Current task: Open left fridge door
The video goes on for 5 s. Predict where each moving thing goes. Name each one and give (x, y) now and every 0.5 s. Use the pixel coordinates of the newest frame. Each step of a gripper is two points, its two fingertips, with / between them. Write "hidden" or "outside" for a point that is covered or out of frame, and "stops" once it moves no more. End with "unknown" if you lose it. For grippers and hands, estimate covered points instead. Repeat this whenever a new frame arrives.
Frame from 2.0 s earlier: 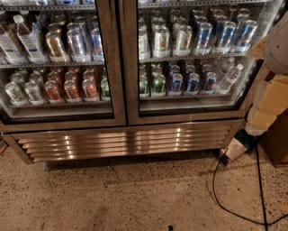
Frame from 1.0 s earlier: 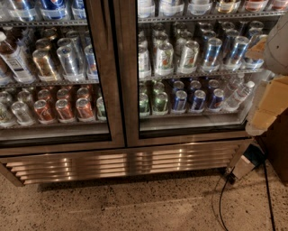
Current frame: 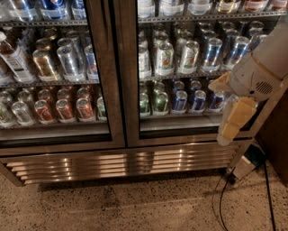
robot gripper: (209, 86)/(222, 143) (197, 91)/(213, 144) (191, 92)/(211, 143) (183, 91)/(210, 142) (169, 87)/(205, 139) (164, 77)/(199, 127) (160, 69)/(195, 119) (156, 61)/(193, 113) (152, 53)/(191, 108) (151, 52)/(185, 107) (152, 49)/(171, 108)

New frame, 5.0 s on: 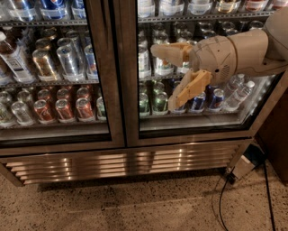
steel-framed glass fridge door: (58, 76) (58, 76) (58, 76) (58, 76) (58, 76) (74, 73) (79, 72) (90, 72) (94, 72) stops
robot gripper: (152, 49)/(171, 108) (153, 49)/(169, 109) (158, 48)/(161, 111) (156, 44)/(157, 103) (152, 32)/(146, 79) (151, 26)/(142, 73) (151, 24)/(141, 70) (157, 24)/(142, 67) (159, 23)/(141, 66) (159, 23)/(136, 55) (159, 23)/(139, 44)

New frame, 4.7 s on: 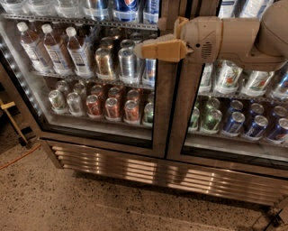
steel-framed glass fridge door: (94, 72) (94, 72) (87, 72) (80, 72) (80, 72) (80, 72) (80, 72) (80, 72) (85, 70) (92, 68) (95, 68)
robot gripper: (159, 23)/(135, 51) (159, 23)/(141, 41) (148, 30)/(139, 38) (137, 36)/(136, 39) (137, 36)/(136, 39) (139, 33)/(133, 48) (154, 23)/(139, 67) (154, 23)/(138, 67) (155, 21)/(137, 64) (158, 18)/(137, 60) (158, 17)/(134, 52)

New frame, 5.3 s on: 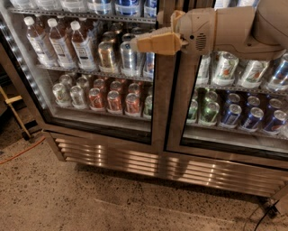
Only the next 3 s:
steel-framed glass fridge door: (95, 68) (86, 71) (76, 76) (90, 77) (86, 74) (56, 71) (27, 68)
robot gripper: (158, 17)/(131, 45) (146, 26)/(134, 38) (133, 36)/(129, 45) (132, 36)/(129, 46) (134, 34)/(133, 38) stops

